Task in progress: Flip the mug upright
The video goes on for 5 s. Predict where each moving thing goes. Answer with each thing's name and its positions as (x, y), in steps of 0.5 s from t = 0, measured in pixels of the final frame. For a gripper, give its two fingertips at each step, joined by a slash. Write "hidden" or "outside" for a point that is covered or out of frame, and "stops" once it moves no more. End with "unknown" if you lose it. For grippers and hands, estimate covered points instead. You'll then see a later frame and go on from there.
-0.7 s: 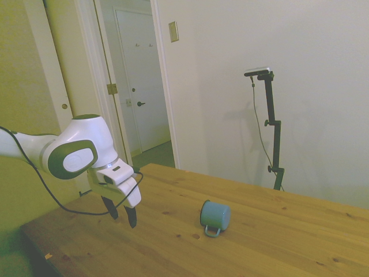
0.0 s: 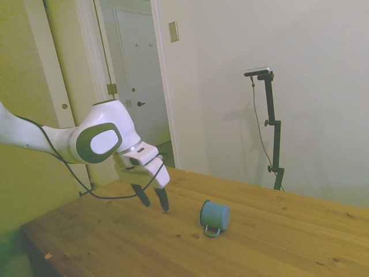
blue enamel mug: (215, 217) (215, 217) (215, 217) (215, 217) (215, 217) (215, 217) (215, 217) (212, 211) (209, 203) (203, 197) (187, 195)
gripper: (166, 209)/(149, 204) (193, 198)/(179, 200) (204, 196)/(194, 203) (210, 200)/(203, 209) (220, 201)/(215, 211) (222, 202)/(217, 213) (223, 205)/(219, 213) (222, 208)/(220, 212) (221, 208)/(221, 208) (206, 190)/(206, 190) (191, 200)/(191, 200)

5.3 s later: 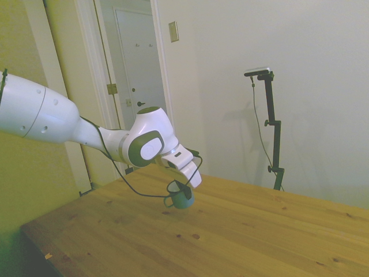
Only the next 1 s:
blue enamel mug: (180, 195) (183, 205) (184, 207)
gripper: (188, 197)/(188, 197) (192, 205)/(192, 205) (193, 208)/(193, 208)

